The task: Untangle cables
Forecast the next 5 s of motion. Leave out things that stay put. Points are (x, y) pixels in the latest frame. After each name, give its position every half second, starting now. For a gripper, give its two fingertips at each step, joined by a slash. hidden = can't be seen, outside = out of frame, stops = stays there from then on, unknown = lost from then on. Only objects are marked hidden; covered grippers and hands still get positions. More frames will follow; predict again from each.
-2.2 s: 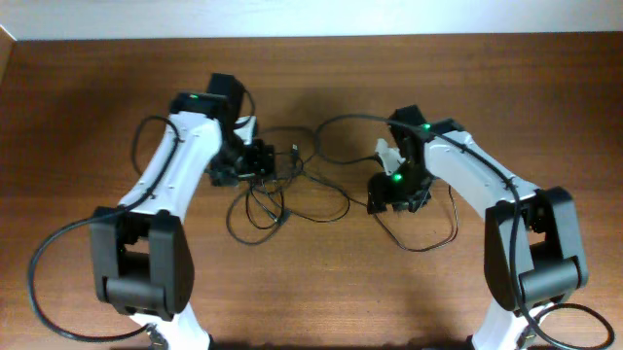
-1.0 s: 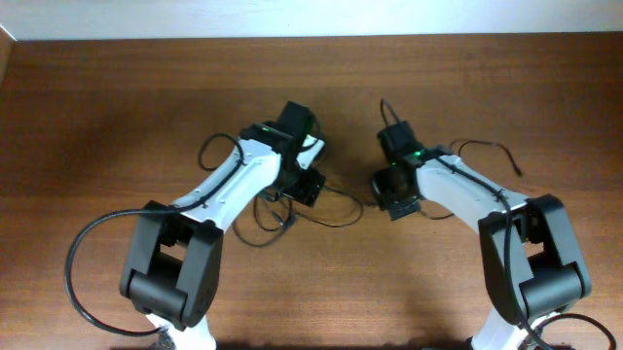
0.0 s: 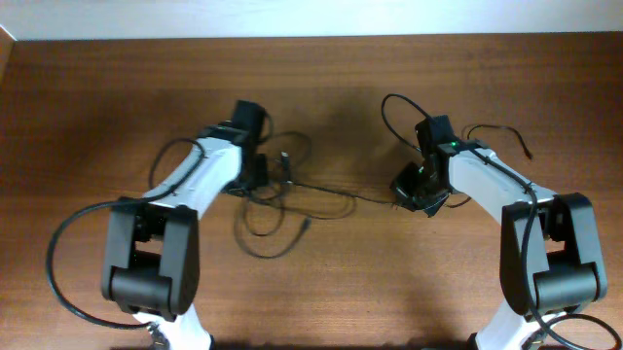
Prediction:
thin black cable: (384, 198) (382, 199) (382, 199) (382, 199) (382, 199) (390, 199) (399, 199) (399, 199) (393, 199) stops
thin black cable with silver plugs: (284, 197) (278, 196) (278, 196) (278, 196) (278, 196) (290, 201) (304, 206) (303, 205) (291, 200) (284, 196) (284, 196)
thick black cable: (271, 194) (260, 193) (260, 193) (260, 193) (260, 193) (270, 195) (282, 198) (283, 198) (278, 197) stops
robot's left gripper: (243, 183)/(246, 183) (224, 184)/(233, 181) (238, 180)/(238, 180) (241, 177)/(241, 177) (242, 177)/(242, 177) (242, 177)/(242, 177) (250, 177)/(270, 172) (276, 191)/(285, 190) (248, 189)/(248, 189) (231, 189)/(231, 189) (231, 190)/(231, 189)
robot's right gripper: (401, 204)/(401, 204) (453, 184)/(455, 184) (381, 176)/(410, 190) (353, 187)/(362, 199) (359, 192)/(367, 211) (356, 208)/(356, 208) (384, 207)/(384, 208) (377, 207)/(378, 207) (427, 199)/(427, 199) (376, 175)/(404, 194) (344, 196)/(353, 217)

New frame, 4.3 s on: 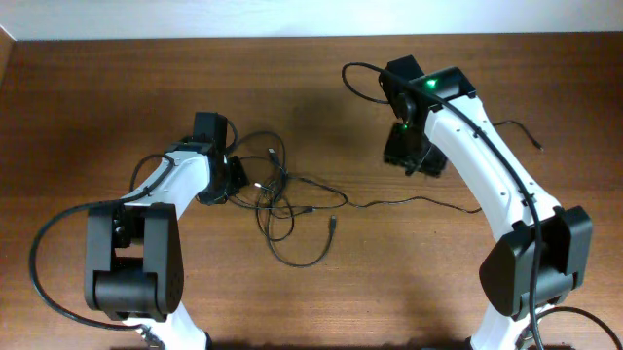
thin black cable: (389, 199) (389, 199) (389, 199) (389, 199) (405, 194) (425, 178) (480, 147) (554, 146) (582, 156) (581, 185) (582, 196)
thin black cable with silver plugs: (284, 196) (284, 196) (284, 196) (284, 196) (297, 198) (295, 194) (274, 185) (281, 174) (292, 176) stops
thick black cable: (275, 196) (275, 196) (275, 196) (275, 196) (284, 197) (287, 194) (290, 185) stops
robot's left gripper: (231, 189)/(231, 189) (231, 190)/(231, 189) (231, 190)/(231, 189) (231, 190)/(231, 189) (232, 188)/(233, 188) (201, 184)/(201, 184) (180, 187)/(180, 187) (202, 158)/(202, 158) (244, 158)/(245, 158) (246, 158)/(246, 158) (225, 159)/(268, 150)
robot's right gripper: (402, 164)/(426, 171) (348, 194)/(360, 218) (346, 192)/(353, 217) (347, 199)/(348, 204) (378, 199)/(378, 199) (412, 177)/(412, 177) (487, 132)/(487, 132) (592, 151)/(592, 151) outside (573, 160)/(607, 200) (465, 139)/(506, 158)

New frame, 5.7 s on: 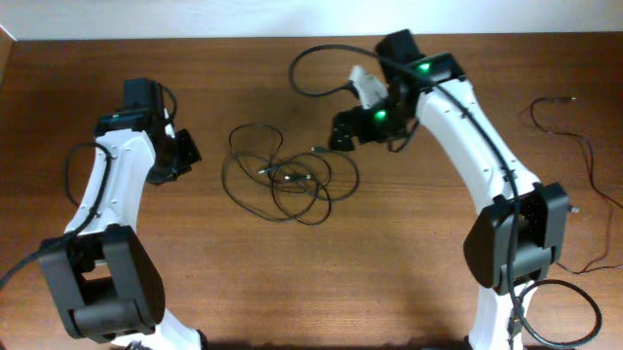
thin black cable with silver plugs: (287, 173) (287, 173) (286, 170) (289, 167) (299, 163) (315, 146) (347, 123) (400, 123) (407, 177) (409, 198) (413, 202)
thick black cable: (290, 184) (290, 184) (290, 184) (292, 183) (297, 180) (304, 175) (305, 185) stops
robot's left gripper: (185, 167)/(185, 167) (186, 182)/(190, 180) (185, 180)/(192, 177) (203, 172)/(208, 170) (253, 171)/(267, 169) (257, 181)/(257, 181) (246, 192)/(249, 191) stops
robot's right gripper: (327, 144)/(362, 136) (261, 126)/(295, 108) (275, 132)/(277, 131) (277, 122)/(277, 122) (293, 118)/(294, 118) (336, 102)/(336, 102) (398, 69)/(398, 69) (516, 34)/(516, 34) (548, 116)/(549, 116) (497, 173)/(516, 175) (425, 160)/(467, 167)

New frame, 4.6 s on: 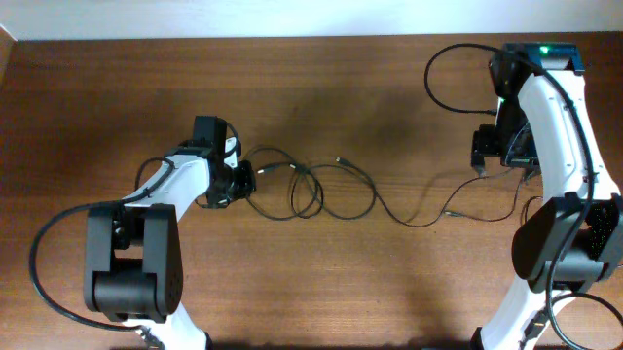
thin black cable with silver plugs: (409, 201) (414, 202) (414, 202) (414, 202) (414, 202) (414, 202) (414, 202) (414, 202) (403, 178) (392, 153) (406, 157)
robot's right gripper: (480, 175)/(523, 178) (412, 155)/(450, 159) (326, 167)/(355, 152) (320, 169)/(344, 152) (333, 169)/(336, 168) (332, 131)/(334, 130) (322, 172)/(340, 155) (325, 173)/(331, 166) (327, 155)/(327, 155) (333, 68)/(333, 68) (396, 64)/(396, 64)

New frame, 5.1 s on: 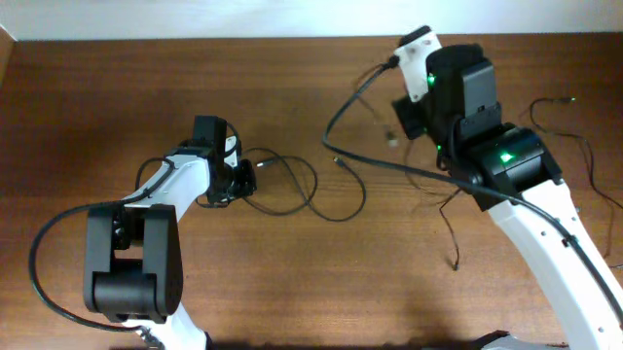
thin black cable with silver plugs: (419, 167) (474, 218) (473, 233) (475, 235) (476, 229) (482, 182) (505, 136) (546, 160) (564, 164) stops
robot's left gripper: (244, 191)/(251, 188) (244, 191)/(251, 188) (244, 191)/(251, 188) (244, 191)/(251, 188) (244, 191)/(251, 188) (244, 191)/(252, 188) (244, 191)/(252, 188) (244, 191)/(252, 188) (247, 186)/(247, 186) (227, 185)/(227, 185) (179, 197)/(207, 178)
robot's right gripper: (417, 79)/(417, 79) (473, 172)/(473, 172) (469, 199)/(478, 198) (464, 222)/(499, 224) (470, 200)/(478, 202) (474, 174)/(474, 174) (548, 128)/(548, 128) (553, 133)/(602, 154) (483, 139)/(521, 158) (407, 147)/(446, 153) (344, 162)/(382, 153)

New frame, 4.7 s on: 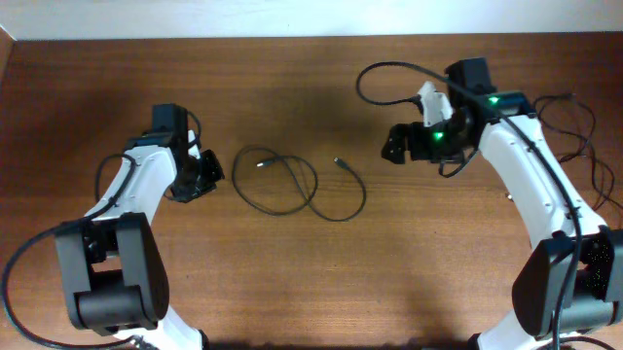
robot's left gripper: (213, 185)/(213, 185) (175, 200)/(211, 176) stops
robot's right gripper: (384, 153)/(423, 154) (312, 166)/(349, 150) (271, 202)/(301, 177) (263, 224)/(283, 191) (277, 208)/(301, 175) (271, 225)/(292, 192) (274, 209)/(297, 175) (271, 228)/(292, 196) (268, 233)/(288, 200) (262, 228)/(281, 195) (262, 218)/(269, 206)

